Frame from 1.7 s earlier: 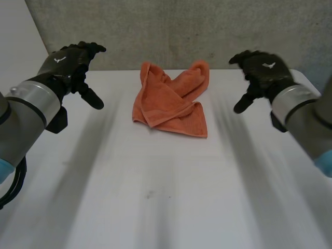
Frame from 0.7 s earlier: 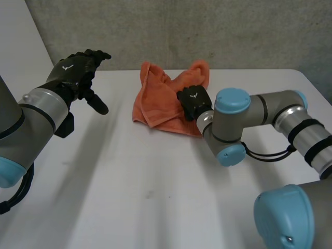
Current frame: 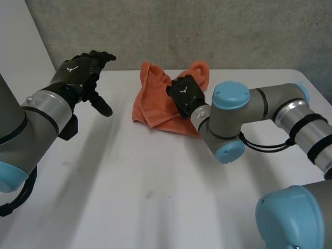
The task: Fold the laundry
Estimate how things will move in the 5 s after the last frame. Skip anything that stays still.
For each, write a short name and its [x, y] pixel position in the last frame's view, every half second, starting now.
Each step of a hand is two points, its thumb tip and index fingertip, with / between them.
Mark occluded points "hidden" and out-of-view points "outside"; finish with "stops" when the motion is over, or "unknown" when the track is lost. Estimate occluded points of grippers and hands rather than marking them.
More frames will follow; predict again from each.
orange towel: [171, 101] [172, 103] [173, 106] [173, 114] [173, 114] [174, 113] [173, 116] [173, 116] [173, 116] [177, 128] [184, 147]
left robot hand: [109, 114]/[116, 58] [111, 116]/[117, 61] [112, 118]/[118, 63] [113, 120]/[119, 64] [113, 130]/[120, 77] [113, 137]/[119, 85] [121, 131]/[128, 83] [116, 138]/[124, 90] [106, 148]/[116, 99] [118, 156]/[127, 116] [143, 163]/[150, 137]
right robot hand: [184, 116]/[169, 93] [182, 99]/[168, 76] [185, 84]/[174, 63] [197, 88]/[193, 74] [179, 133]/[165, 101] [172, 130]/[156, 112] [177, 125]/[157, 102] [173, 134]/[156, 110] [165, 147]/[153, 123] [169, 146]/[158, 122] [179, 135]/[168, 111]

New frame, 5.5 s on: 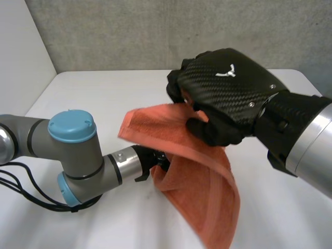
orange towel: [191, 166] [196, 139] [191, 142] [179, 165] [175, 164] [172, 163] [173, 160] [176, 156] [164, 99] [148, 33] [162, 75]
left robot hand: [168, 169]/[174, 158] [153, 152]/[161, 131] [141, 151]/[152, 113] [131, 161]/[145, 101] [120, 187]/[134, 134] [110, 214]/[123, 167] [110, 207]/[121, 172] [113, 191]/[120, 169] [85, 116]/[91, 105] [51, 36]/[56, 31] [67, 88]/[72, 78]
right robot hand: [190, 125]/[177, 101] [241, 107]/[228, 87] [259, 106]/[248, 77] [256, 117]/[248, 71] [254, 139]/[245, 101] [253, 161]/[242, 132] [257, 158]/[248, 135] [263, 149]/[256, 132] [273, 89]/[268, 77] [282, 24]/[279, 17] [275, 81]/[274, 73]

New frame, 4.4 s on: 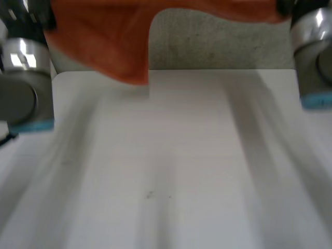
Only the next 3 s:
orange towel: [145, 25] [159, 67] [172, 109] [179, 127] [179, 129] [178, 124] [177, 96]
left robot hand: [48, 26]/[53, 22] [64, 77]/[69, 68] [80, 129]/[84, 115] [85, 153]/[90, 139] [84, 160]/[89, 148] [58, 124]/[67, 105] [50, 69]/[58, 52]
right robot hand: [283, 12]/[280, 5] [276, 70]/[275, 62] [269, 127]/[270, 119] [271, 148]/[272, 139] [278, 144]/[279, 135] [307, 112]/[304, 103] [315, 52]/[310, 43]

